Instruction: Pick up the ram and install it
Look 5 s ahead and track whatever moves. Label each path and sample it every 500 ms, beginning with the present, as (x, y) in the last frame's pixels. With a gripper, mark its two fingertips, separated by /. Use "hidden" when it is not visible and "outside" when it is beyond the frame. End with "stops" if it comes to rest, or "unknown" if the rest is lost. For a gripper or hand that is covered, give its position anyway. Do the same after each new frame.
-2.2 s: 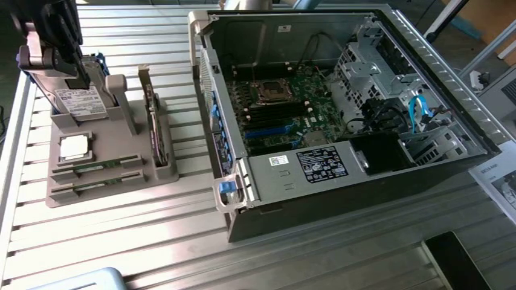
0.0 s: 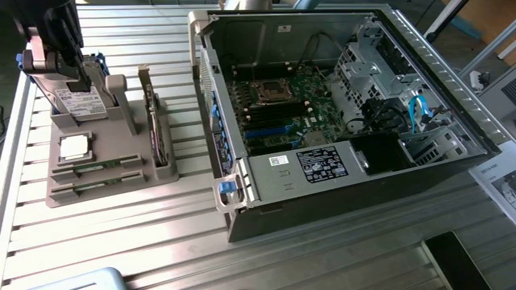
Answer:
black two-finger gripper: (79, 89)/(77, 64) (79, 93)/(76, 68) (79, 96)/(76, 72) (79, 99)/(76, 75) (79, 100)/(76, 77) (79, 101)/(76, 79) (79, 102)/(77, 81) (80, 105)/(79, 85) (82, 107)/(81, 89) (83, 110)/(83, 93) (85, 115)/(85, 99)

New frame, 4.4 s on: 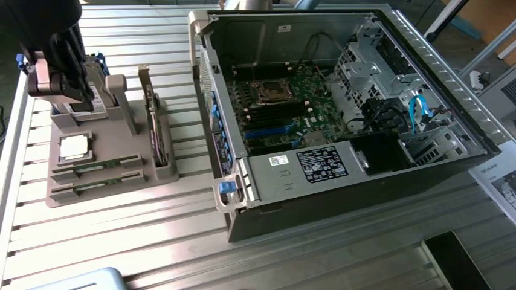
black two-finger gripper: (83, 110)/(82, 92) (85, 114)/(84, 98) (86, 118)/(86, 103) (88, 123)/(88, 108) (90, 127)/(90, 113) (91, 132)/(92, 118) (93, 137)/(94, 122) (95, 141)/(96, 127) (97, 146)/(98, 132) stops

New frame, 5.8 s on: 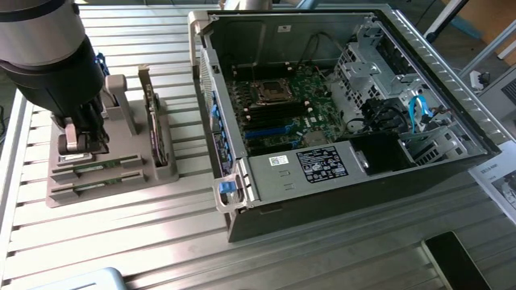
black two-finger gripper: (100, 152)/(101, 139) (101, 154)/(102, 141) (102, 156)/(103, 143) (103, 158)/(104, 146) (104, 159)/(105, 147) (105, 161)/(106, 149) (106, 162)/(106, 150) (107, 163)/(107, 152) (108, 164)/(108, 153) (108, 166)/(109, 155) (109, 168)/(110, 157)

